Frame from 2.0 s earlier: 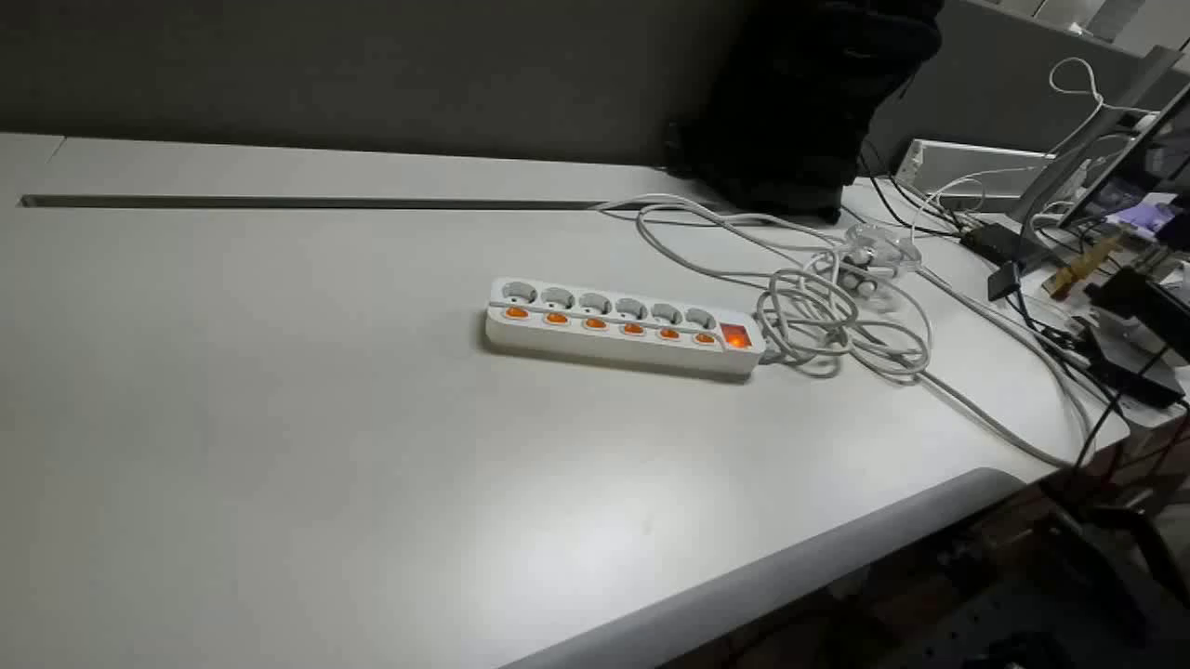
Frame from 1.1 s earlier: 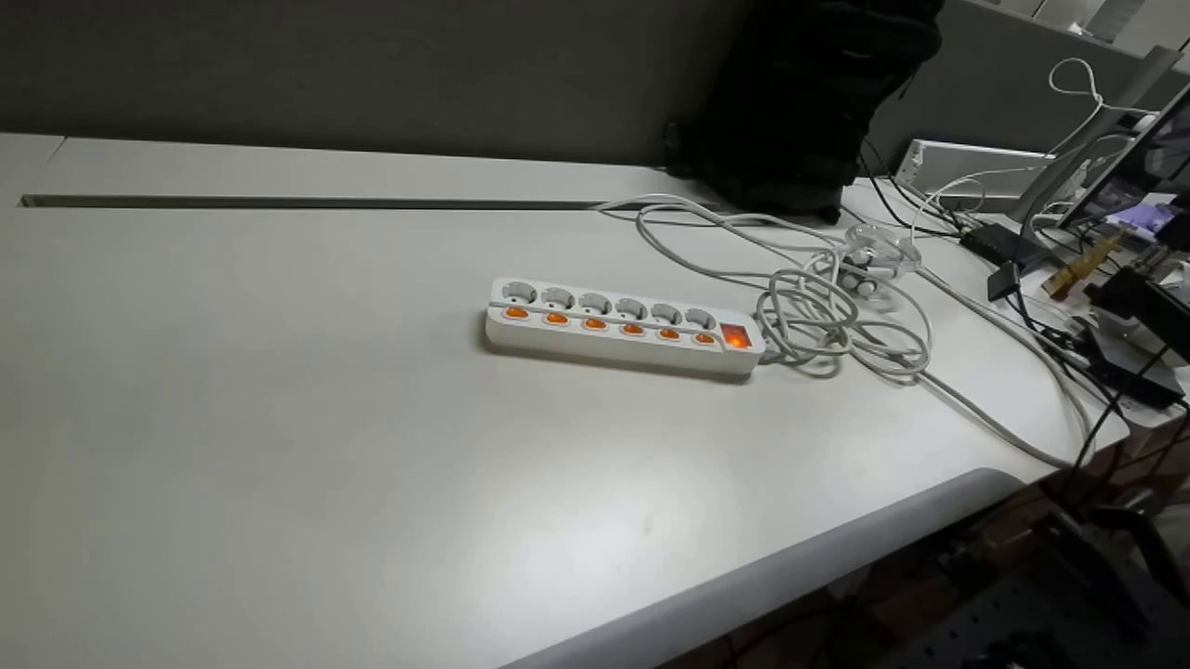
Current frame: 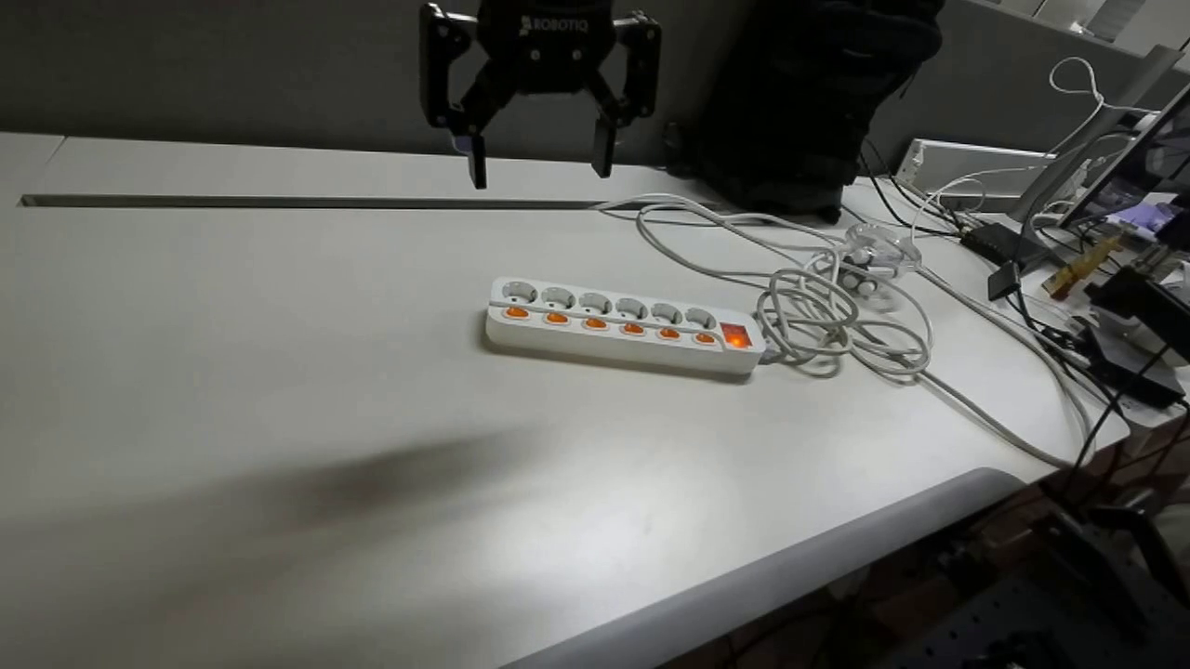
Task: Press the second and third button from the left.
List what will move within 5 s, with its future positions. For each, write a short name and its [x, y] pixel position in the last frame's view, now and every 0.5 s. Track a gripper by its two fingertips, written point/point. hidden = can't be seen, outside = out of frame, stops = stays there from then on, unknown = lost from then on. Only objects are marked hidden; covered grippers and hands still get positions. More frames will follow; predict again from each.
black robot gripper: [480, 186]/[602, 175] [506, 188]/[622, 189] [534, 223]/[632, 223] [556, 275]/[597, 277] [562, 301]/[569, 303] [559, 309]/[566, 310] [556, 316]/[564, 317] [554, 324]/[562, 324] [556, 335]/[563, 334] [551, 337]/[558, 336] [562, 269]/[570, 269]

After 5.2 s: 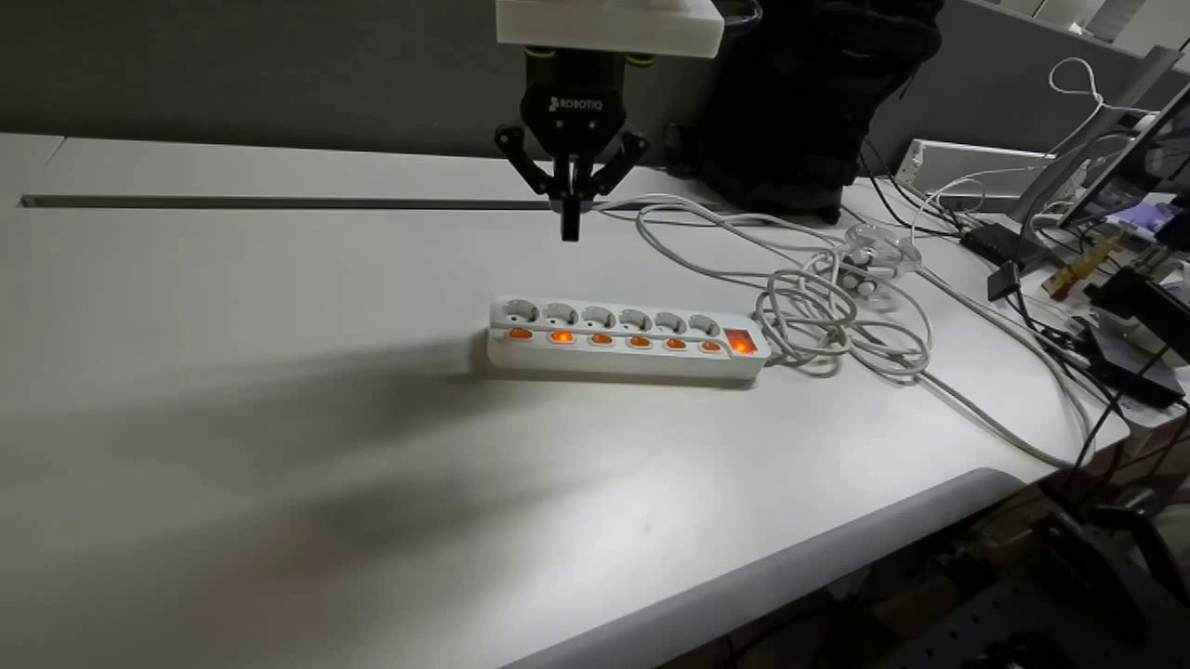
black robot gripper: [567, 240]/[575, 240] [589, 259]/[597, 259] [612, 277]/[619, 277] [628, 294]/[636, 294] [633, 305]/[640, 306] [637, 317]/[645, 319] [624, 334]/[631, 335] [609, 347]/[616, 348] [598, 343]/[606, 343] stops

